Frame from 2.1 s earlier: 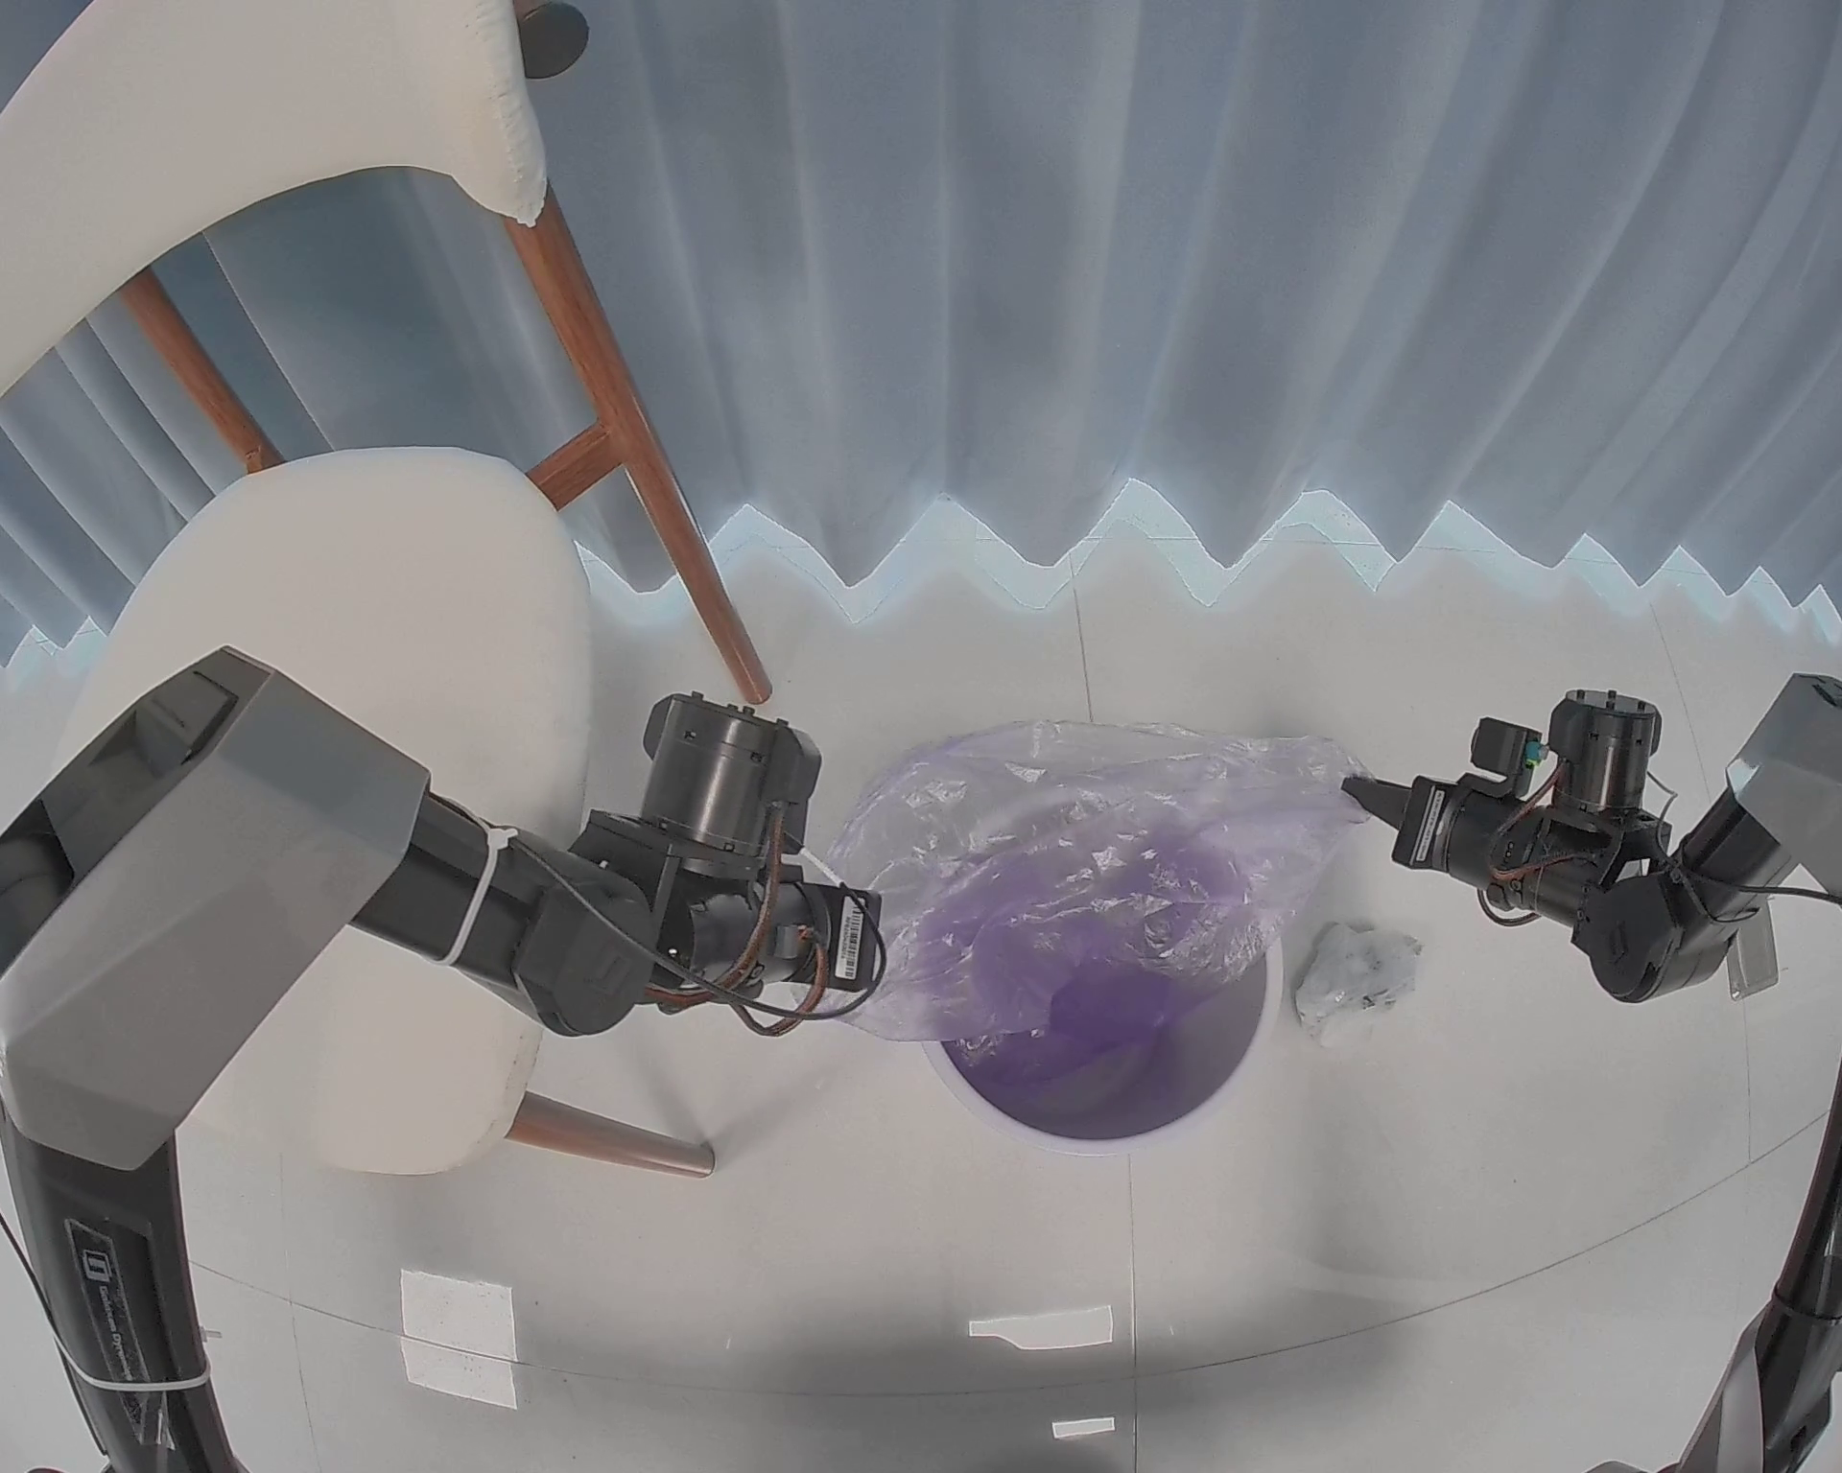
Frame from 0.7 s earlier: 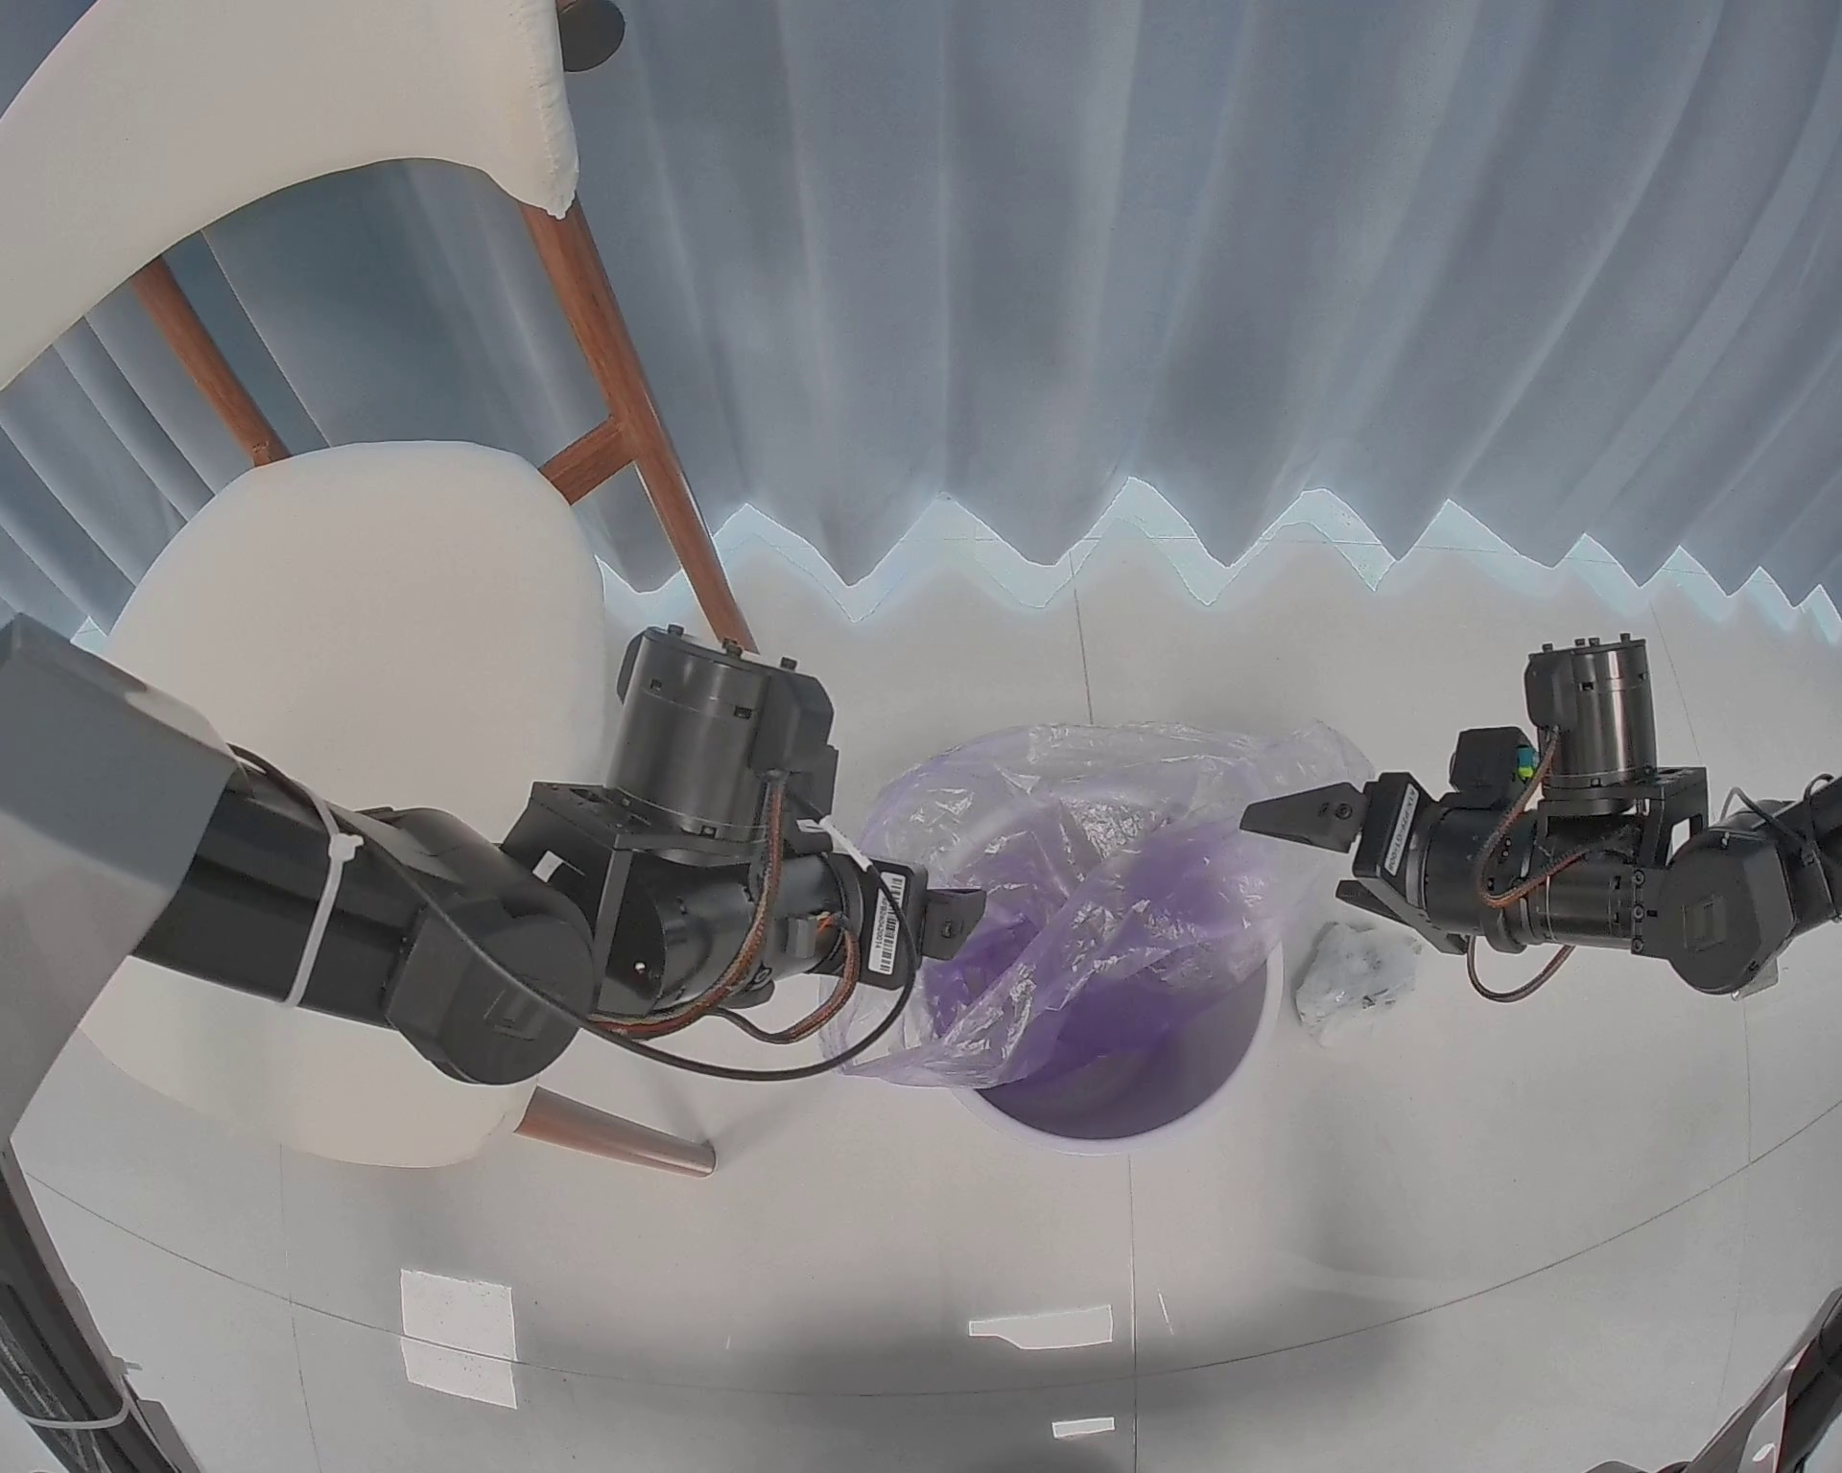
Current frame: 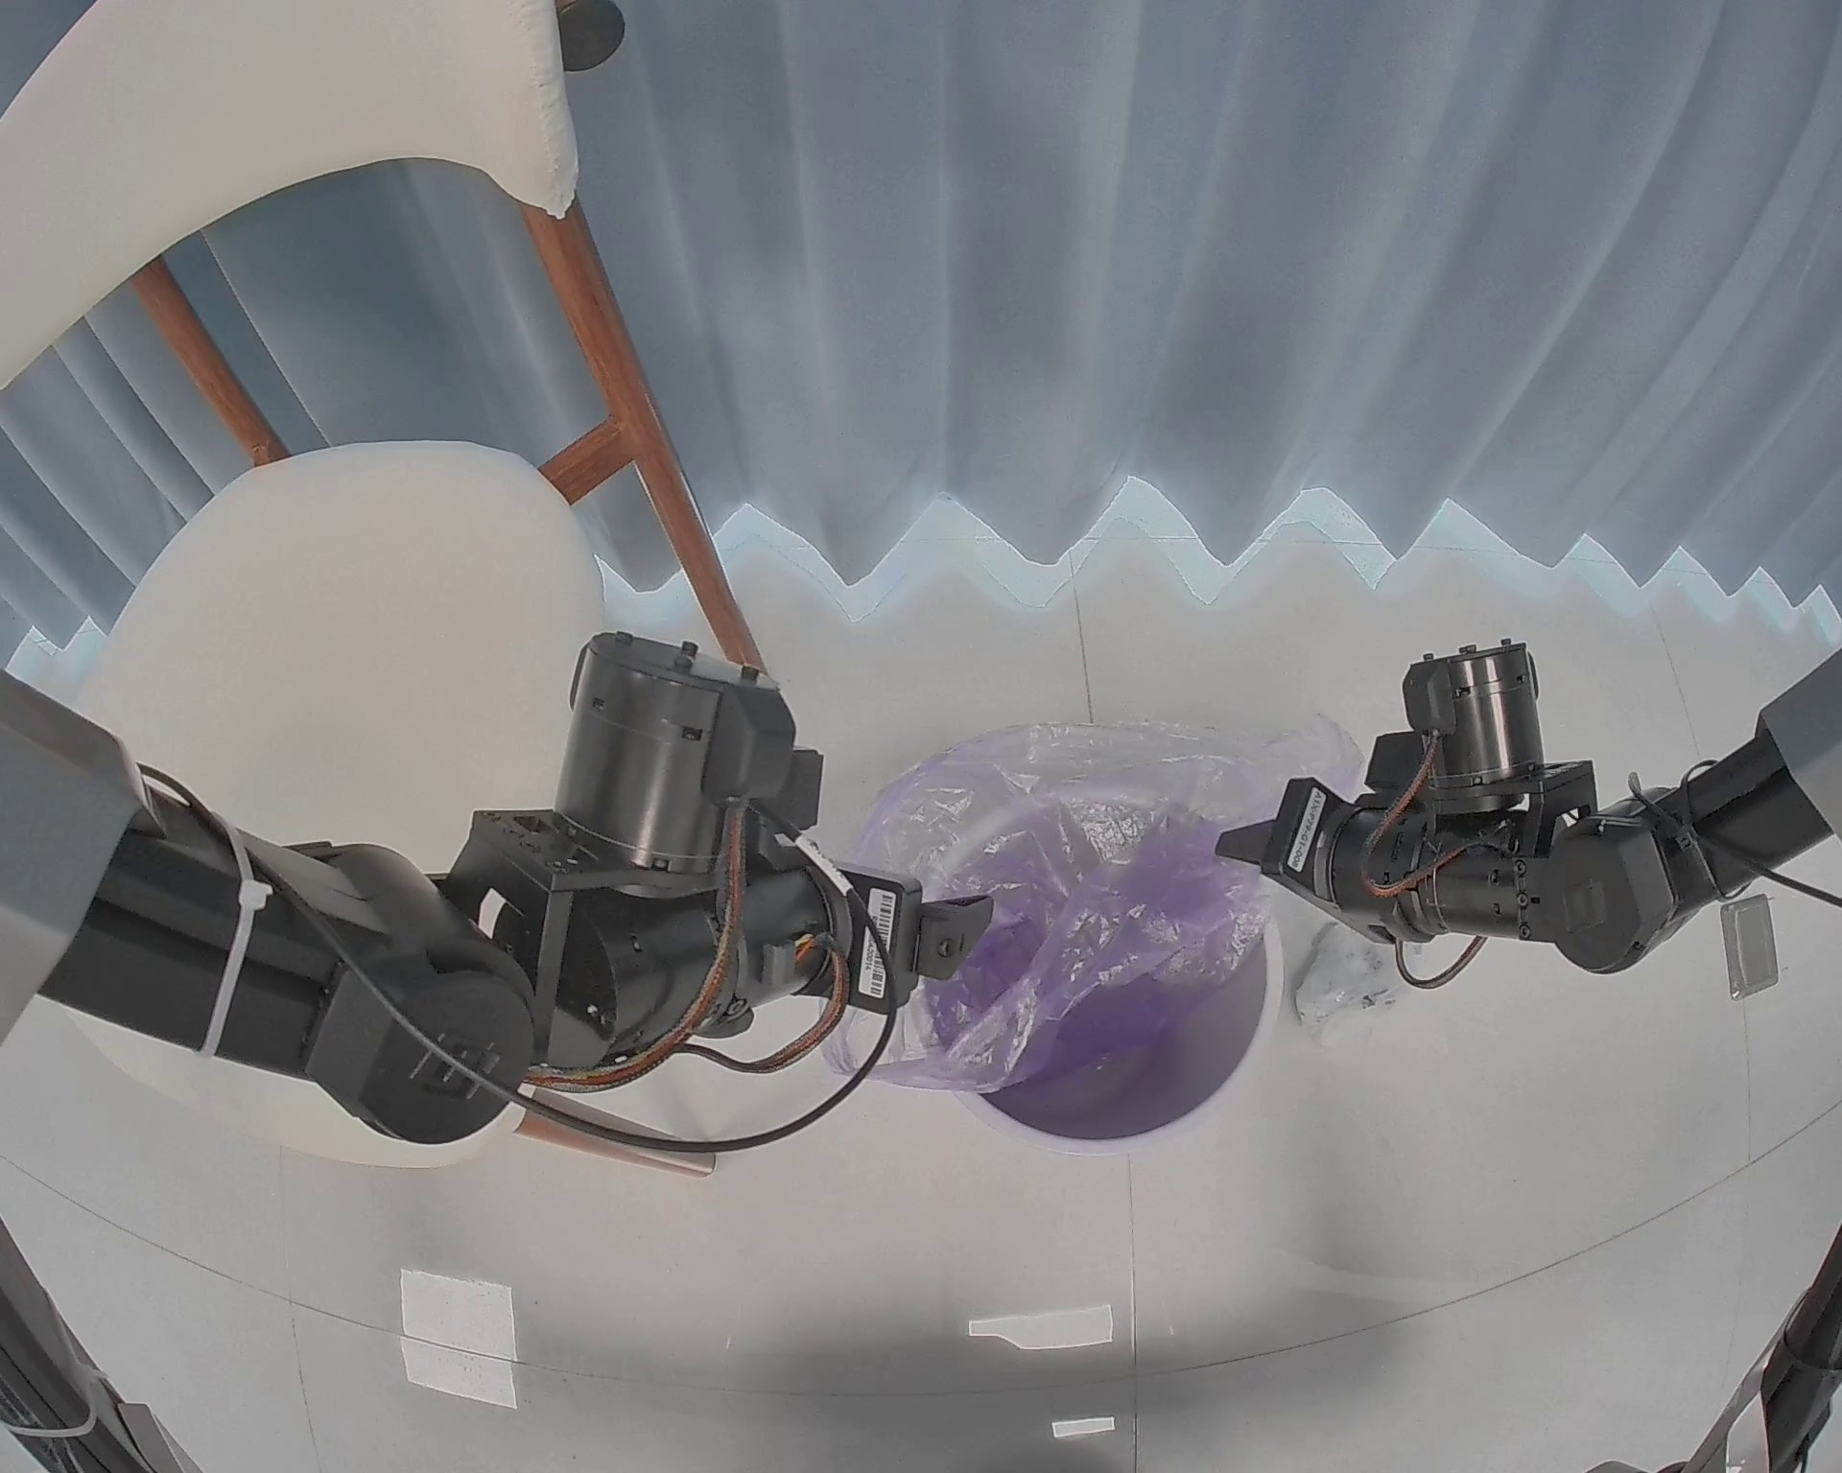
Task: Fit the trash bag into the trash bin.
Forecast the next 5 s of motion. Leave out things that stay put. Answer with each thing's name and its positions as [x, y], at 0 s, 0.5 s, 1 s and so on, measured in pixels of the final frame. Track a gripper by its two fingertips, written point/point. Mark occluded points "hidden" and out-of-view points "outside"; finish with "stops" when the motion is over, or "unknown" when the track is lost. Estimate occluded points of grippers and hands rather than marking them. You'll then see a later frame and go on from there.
purple trash bag: [1088, 903] [1095, 900] [1101, 898] [1108, 895] [1137, 909] [1140, 949] [1134, 988] [1134, 1024] [1125, 1046] stops
robot's left gripper: [804, 876]/[979, 916] [812, 856]/[978, 887] [872, 835]/[956, 846] [890, 860]/[897, 861] [889, 832]/[897, 833] [861, 950]/[868, 952] [836, 995]/[843, 998] [813, 1015]/[819, 1017] [802, 1003]/[809, 1006] [779, 964]/[787, 967] [746, 1094]/[917, 1072]
robot's right gripper: [1223, 857]/[1260, 879] [1261, 881]/[1267, 884] [1282, 852]/[1288, 856] [1315, 883]/[1321, 885] [1357, 973]/[1363, 974] [1344, 1082]/[1350, 1082] [1306, 1152]/[1312, 1152] [1298, 1222]/[1303, 1221] [1275, 1261]/[1281, 1259] stops

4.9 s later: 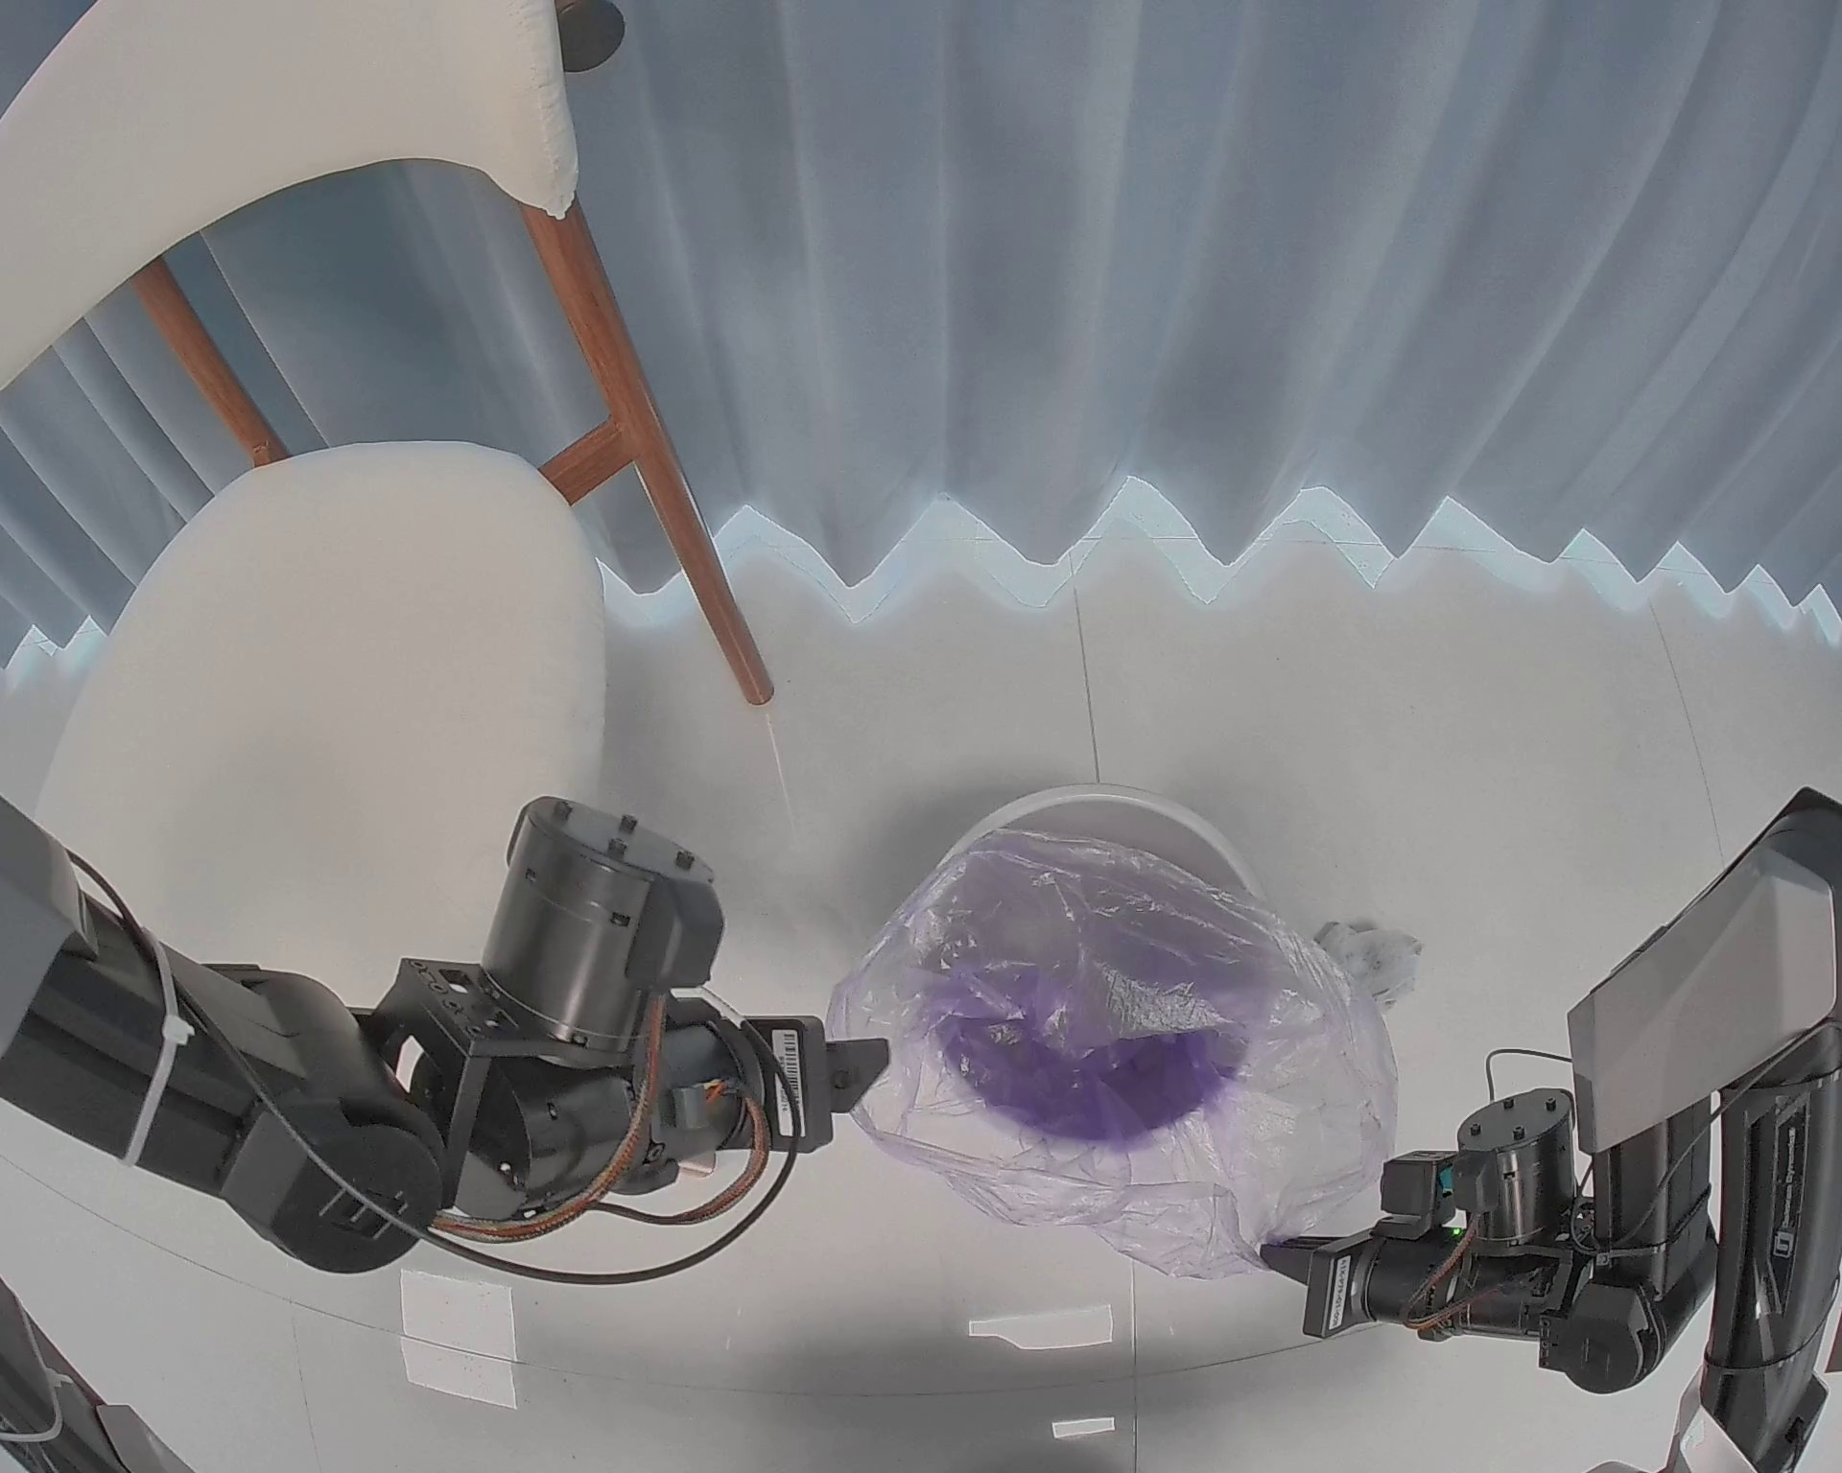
purple trash bag: [1117, 1050] [1123, 1053] [1123, 1076] [1114, 1056] [1110, 1034] [1115, 1015] [1117, 1005] [1120, 993] [1111, 995] stops
robot's left gripper: [733, 1058]/[880, 1060] [815, 1160]/[974, 1112] [848, 1165]/[856, 1164] [811, 1160]/[819, 1160] [803, 1153]/[811, 1154] [830, 1111]/[837, 1112] [847, 1084]/[854, 1085] [836, 1057]/[843, 1058] [784, 1050]/[913, 1062] [757, 1093]/[904, 1121] [832, 1008]/[1002, 1050]
robot's right gripper: [1266, 1264]/[1272, 1261] [1274, 1265]/[1280, 1263] [1279, 1261]/[1285, 1259] [1285, 1199]/[1291, 1198] [1286, 1154]/[1292, 1153] [1277, 1119]/[1283, 1118] [1277, 1081]/[1283, 1080] [1278, 1079]/[1284, 1078] [1239, 1102]/[1336, 1089] [1276, 1147]/[1382, 1122] [1329, 1095]/[1421, 1065]

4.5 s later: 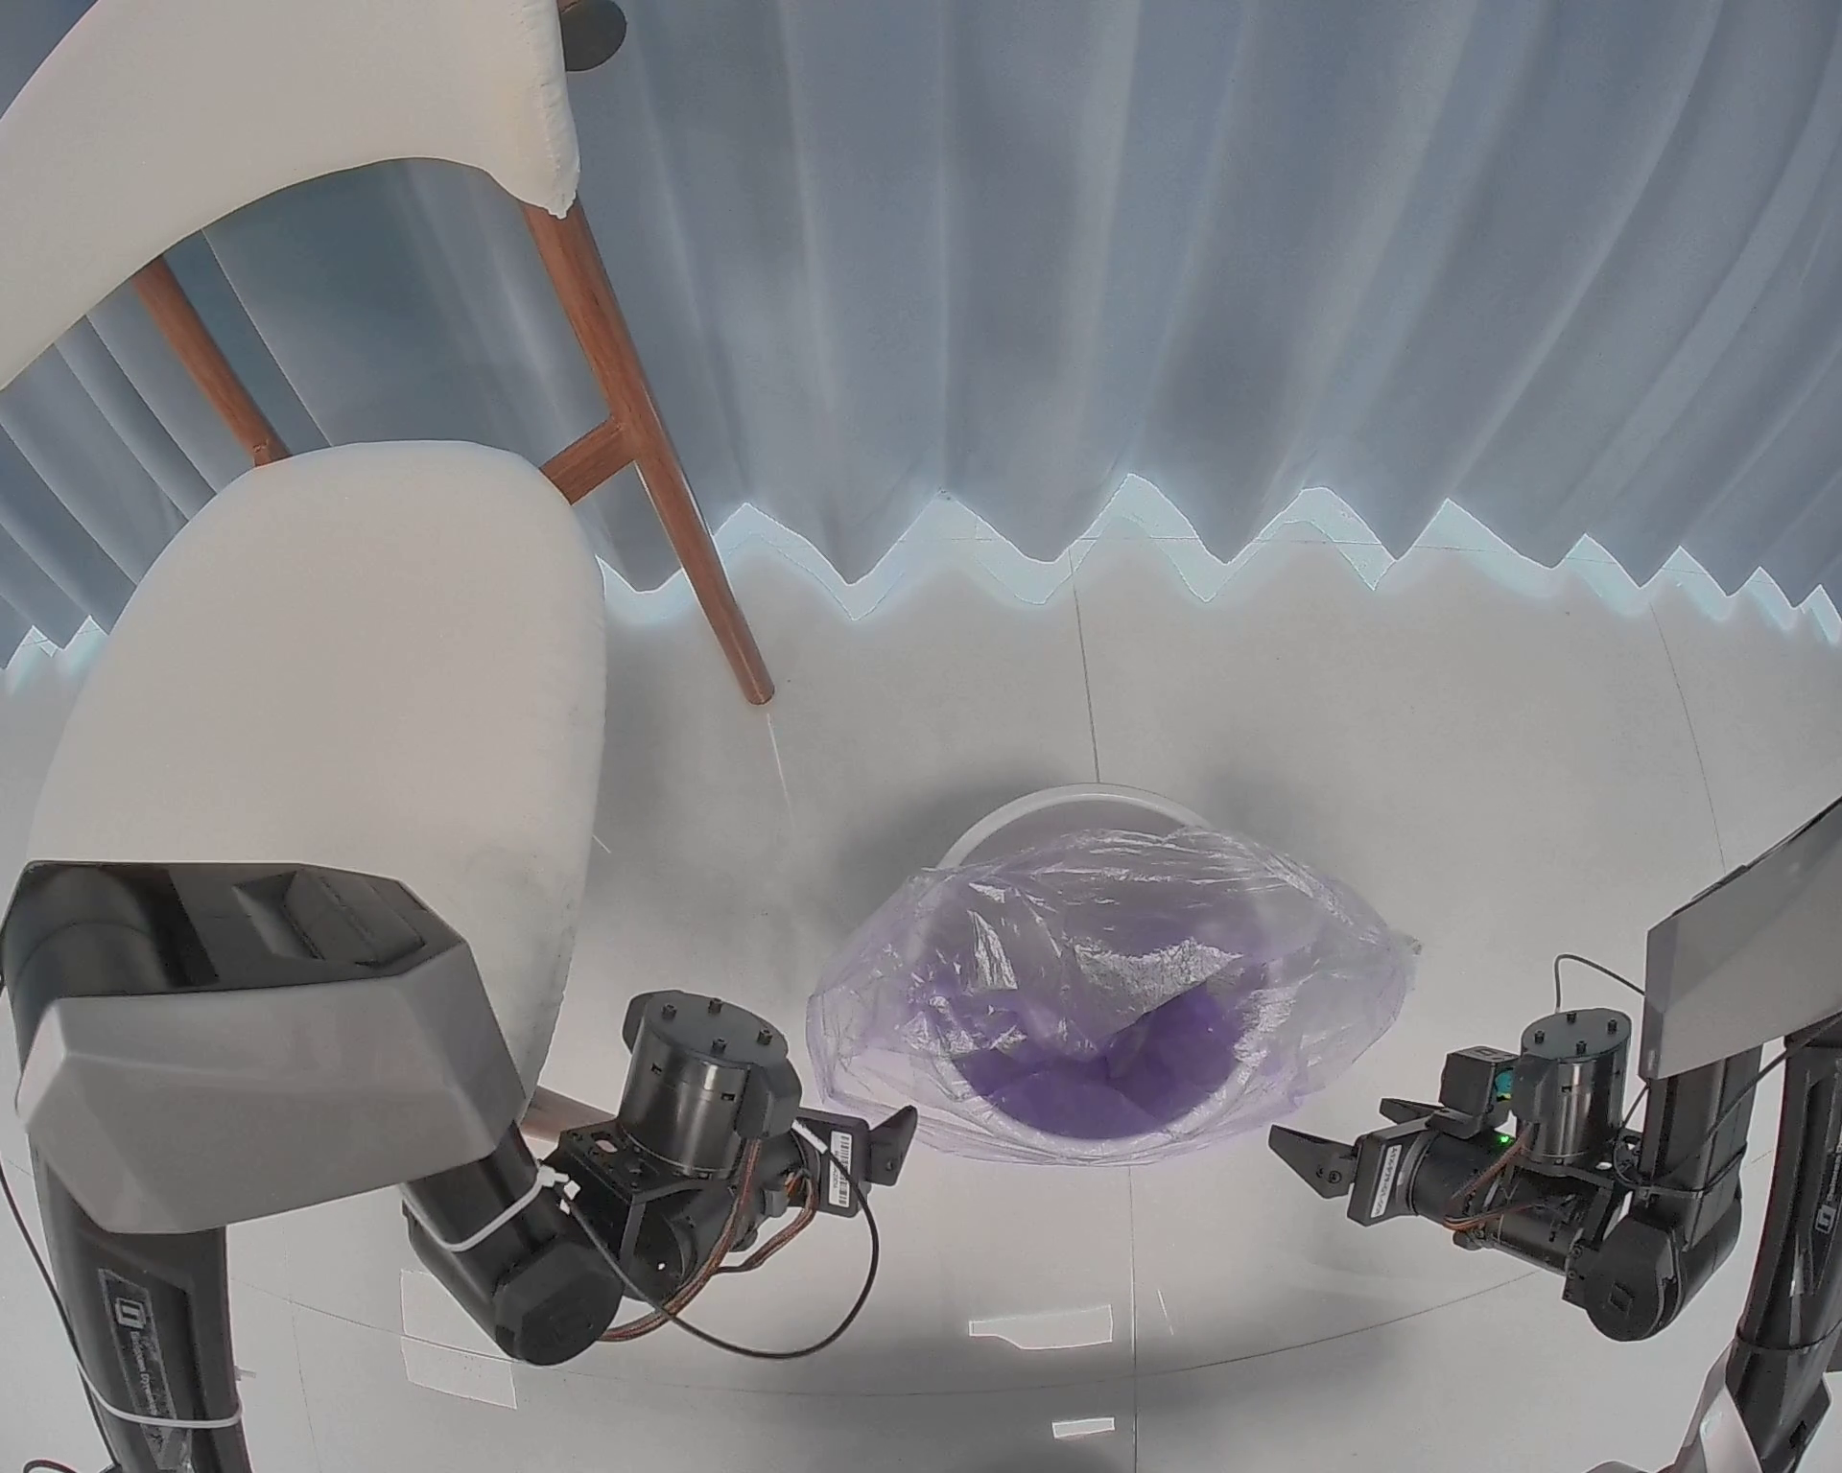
robot's left gripper: [757, 1093]/[904, 1121] [832, 1008]/[1002, 1050] [854, 884]/[1033, 880] [891, 739]/[1025, 600] [867, 777]/[1032, 774] [949, 860]/[1104, 911] [944, 883]/[1097, 931] [958, 786]/[1102, 820] [910, 812]/[1029, 871] [960, 879]/[972, 887] [938, 884]/[1008, 934]
robot's right gripper: [1276, 1147]/[1382, 1122] [1329, 1095]/[1421, 1065] [1368, 996]/[1452, 974] [1365, 866]/[1452, 873] [1343, 848]/[1417, 831] [1308, 902]/[1379, 874] [1273, 949]/[1344, 918] [1307, 932]/[1312, 930] stops

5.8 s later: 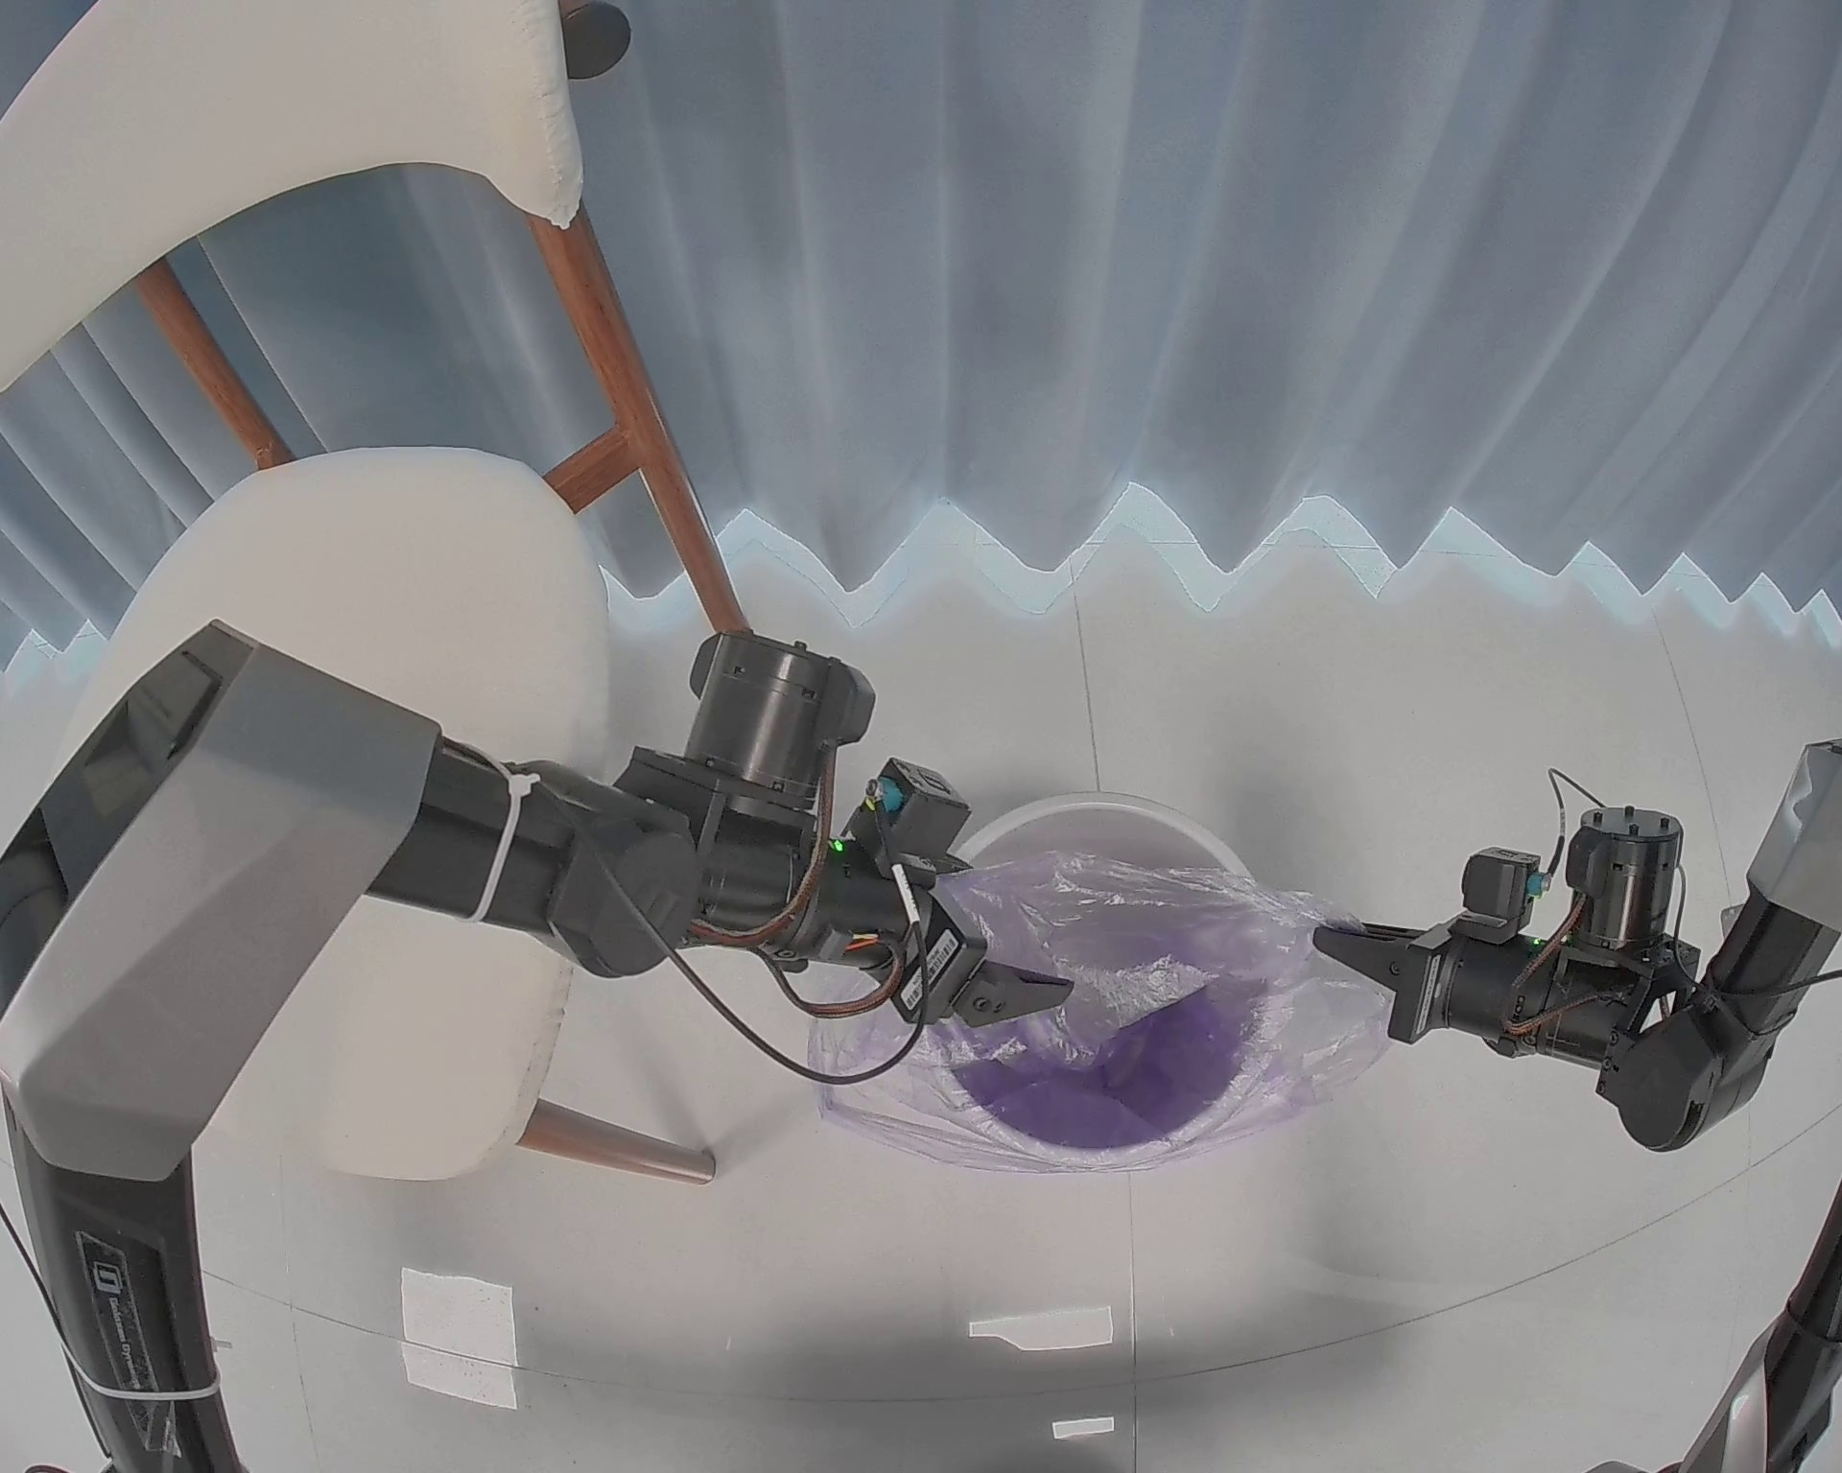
purple trash bag: [1094, 1013] [1094, 1016] [1097, 998] [1102, 964] [1099, 944] [1099, 964] stops
robot's left gripper: [967, 884]/[1058, 993] [986, 889]/[1020, 935] [1003, 867]/[1008, 872] [991, 784]/[996, 790] [970, 748]/[975, 753] [945, 778]/[950, 783] [942, 803]/[947, 807] [935, 772]/[960, 795] [893, 684]/[1007, 768] [898, 749]/[1059, 801] [804, 662]/[991, 698]
robot's right gripper: [1318, 947]/[1323, 945] [1320, 946]/[1324, 944] [1323, 936]/[1327, 934] [1313, 814]/[1318, 813] [1290, 758]/[1294, 757] [1284, 800]/[1288, 798] [1278, 847]/[1284, 845] [1279, 832]/[1346, 837] [1339, 898]/[1402, 909] [1346, 924]/[1416, 933] [1384, 914]/[1388, 915]

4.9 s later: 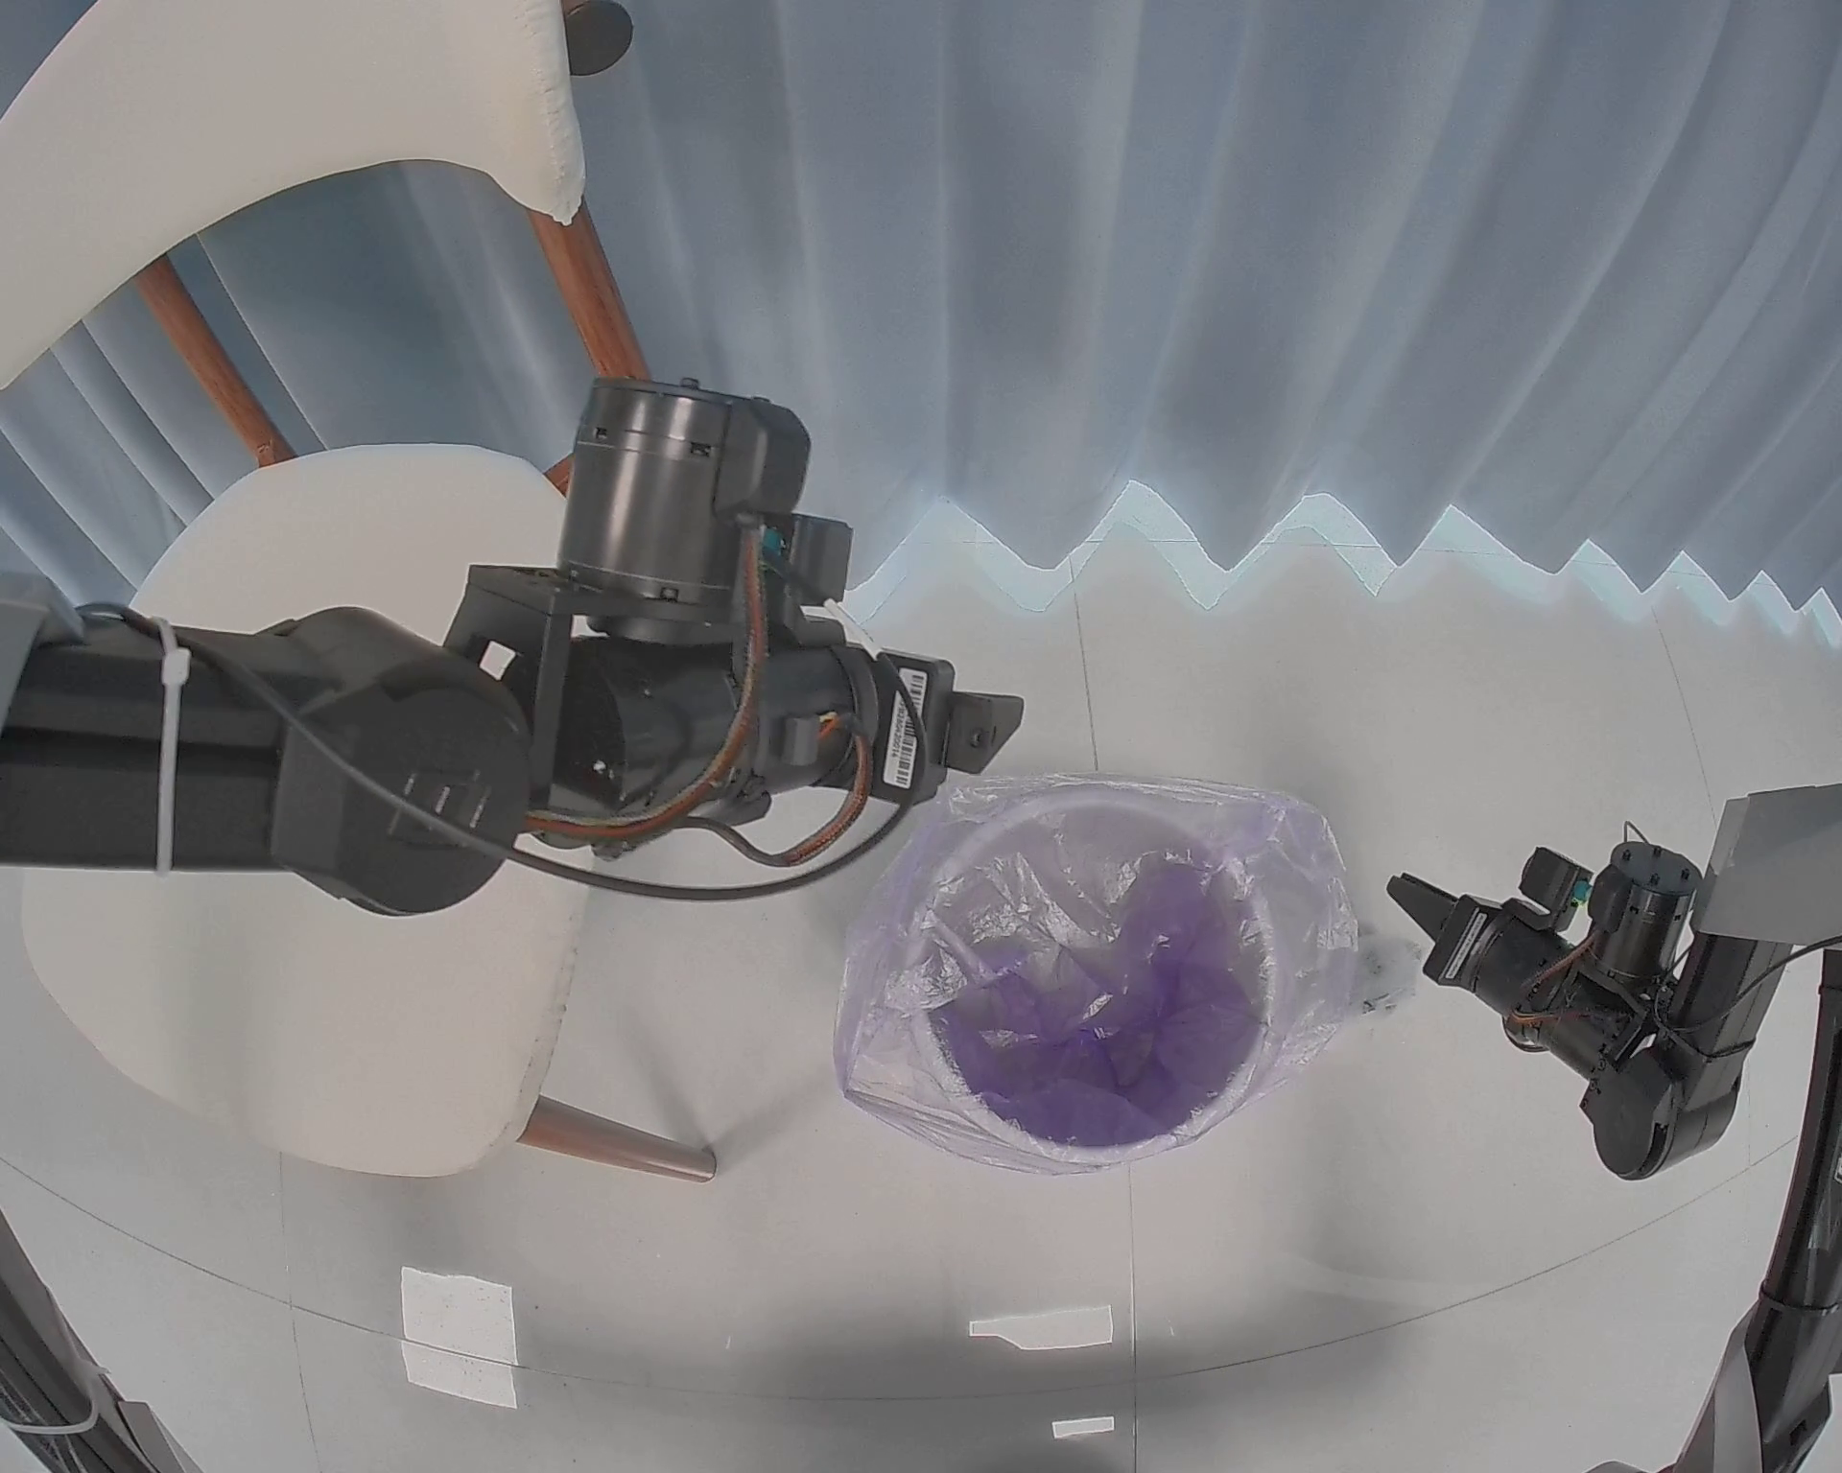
purple trash bag: [1094, 970] [1084, 968] [1074, 966] [1065, 964] [1067, 964] [1071, 967] [1071, 967] [1071, 967] [1071, 967] [1064, 976] [1047, 1007]
white round trash bin: [1097, 978] [1097, 978] [1097, 978] [1097, 978] [1097, 978] [1097, 978] [1097, 978] [1097, 978] [1097, 978] [1088, 986] [1066, 1007]
robot's left gripper: [820, 680]/[1005, 718] [771, 624]/[959, 655] [752, 626]/[940, 655] [744, 655]/[932, 690] [745, 673]/[932, 707] [724, 814]/[904, 853] [644, 795]/[830, 840] [608, 801]/[794, 850] [586, 813]/[772, 873] stops
robot's right gripper: [1391, 897]/[1399, 899] [1358, 947]/[1362, 948] [1283, 955]/[1287, 956] [1248, 964]/[1252, 964] [1255, 964]/[1260, 964] [1326, 1000]/[1330, 1002] [1240, 1016]/[1323, 1039] [1192, 1027]/[1307, 1057] [1153, 1003]/[1276, 1026] [1151, 1021]/[1251, 1038] [1208, 1011]/[1224, 1012]

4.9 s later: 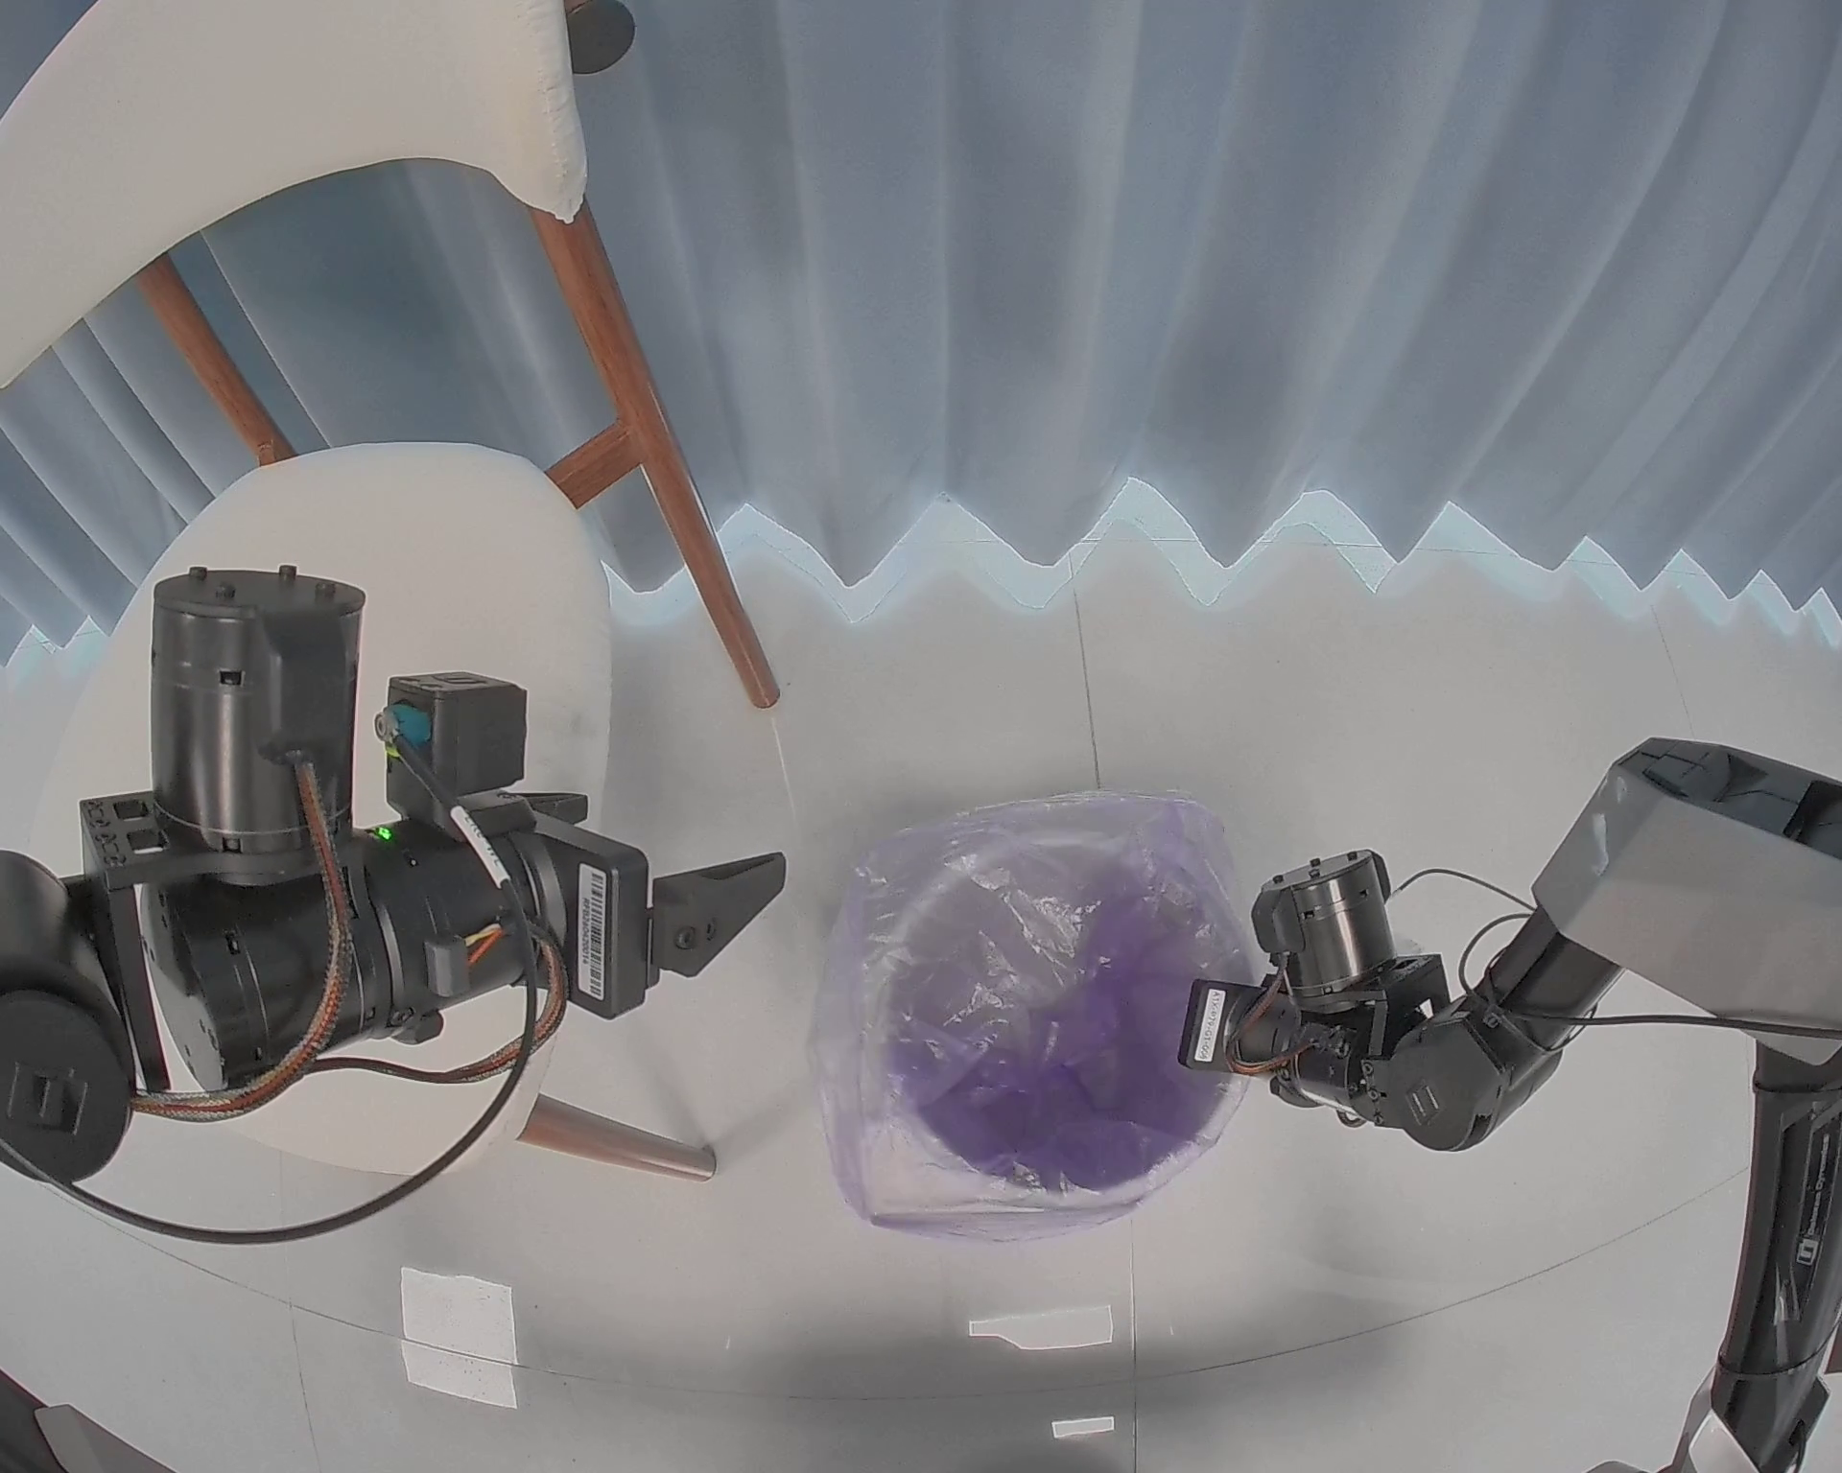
purple trash bag: [1036, 1016] [1088, 972] [1108, 965] [1099, 960] [1097, 959] [1097, 958] [1097, 958] [1085, 960] [1029, 970] [996, 975] [996, 975]
white round trash bin: [1056, 1016] [1104, 975] [1120, 966] [1117, 958] [1119, 956] [1120, 955] [1120, 955] [1108, 957] [1052, 967] [1019, 972] [1019, 972]
robot's left gripper: [591, 816]/[776, 876] [614, 854]/[794, 923] [620, 860]/[799, 930] [622, 867]/[801, 937] [639, 876]/[816, 947] [692, 883]/[867, 925] [842, 777]/[1043, 787] [895, 747]/[1080, 736] [817, 764]/[990, 768] [797, 676]/[960, 692] [789, 728]/[948, 749]
robot's right gripper: [1201, 1021]/[1217, 1023] [1244, 939]/[1259, 937] [1237, 892]/[1250, 887] [1221, 879]/[1235, 874] [1191, 867]/[1287, 834] [1288, 783]/[1384, 774] [1474, 929]/[1559, 915] [1562, 969]/[1636, 952] [1568, 1004]/[1641, 982] [1588, 1016]/[1658, 1004] [1586, 981]/[1650, 986]

